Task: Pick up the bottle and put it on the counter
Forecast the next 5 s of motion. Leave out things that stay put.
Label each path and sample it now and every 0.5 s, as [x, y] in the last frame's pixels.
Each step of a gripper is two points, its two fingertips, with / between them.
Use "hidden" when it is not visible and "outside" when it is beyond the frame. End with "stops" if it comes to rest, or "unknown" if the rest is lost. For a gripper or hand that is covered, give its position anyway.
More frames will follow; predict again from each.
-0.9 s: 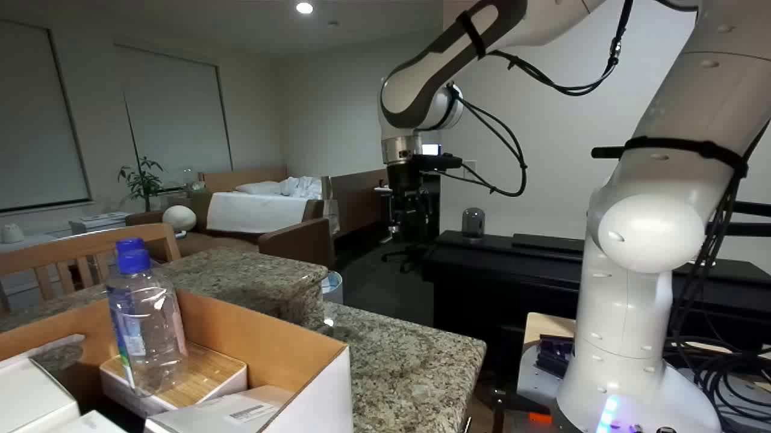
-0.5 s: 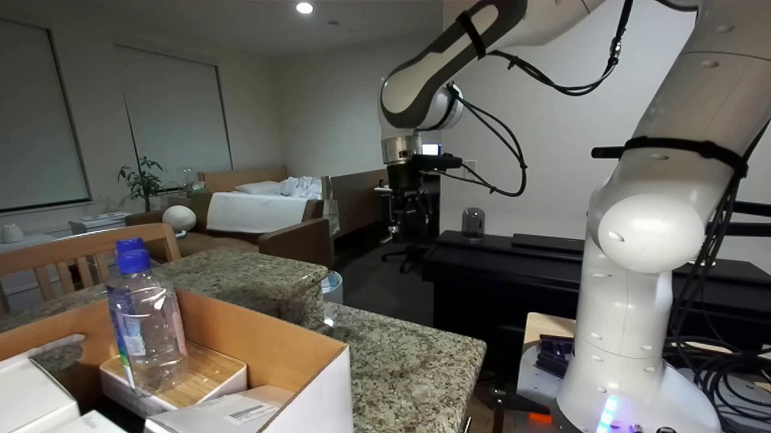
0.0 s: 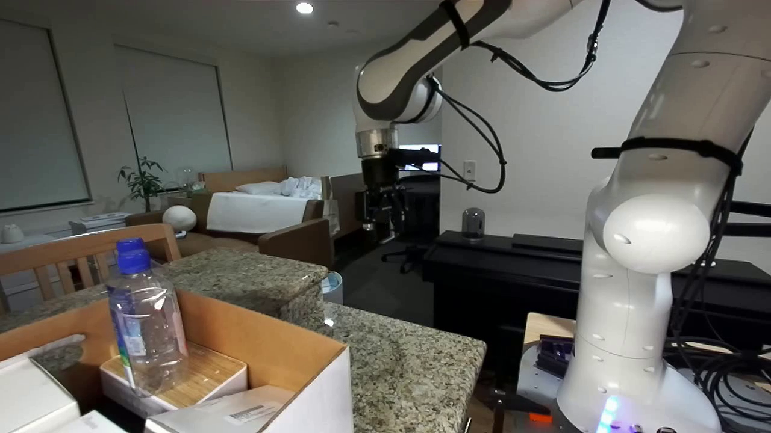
clear plastic bottle with blue cap: [148, 322] [148, 322] [148, 322] [146, 325] [141, 332] [136, 338] [142, 320] [159, 220] [233, 138] [304, 187] [324, 252]
gripper: [398, 233]/[373, 242] [320, 217]/[289, 232] [231, 183]/[185, 195] [169, 215]/[109, 233] [154, 266]/[105, 290] [137, 275]/[114, 286] [140, 270]/[118, 280] [159, 164]/[138, 166] [243, 82]/[226, 79] [316, 154]/[304, 156] [328, 226]/[316, 230]

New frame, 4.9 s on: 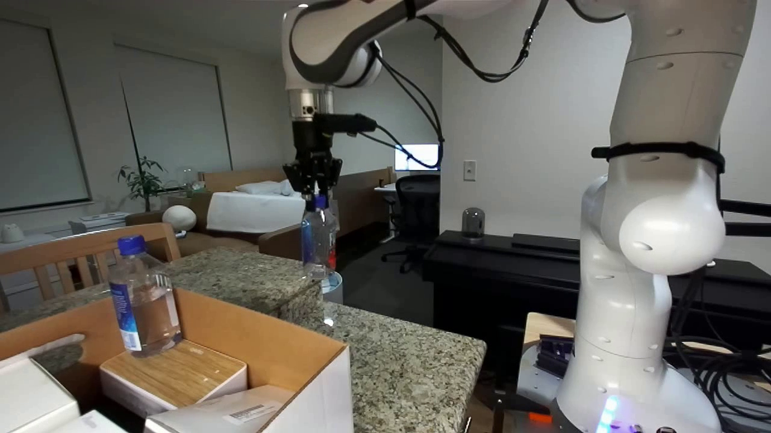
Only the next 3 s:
clear plastic bottle with blue cap: [318, 241] [339, 282] [360, 323] [380, 345] [414, 344] [437, 343] [433, 340]
gripper: [323, 207]/[312, 211] [353, 272]/[342, 276] [369, 299]/[358, 304] [380, 300]/[360, 310] [386, 288]/[358, 302] [389, 281]/[360, 294] [386, 272]/[360, 286]

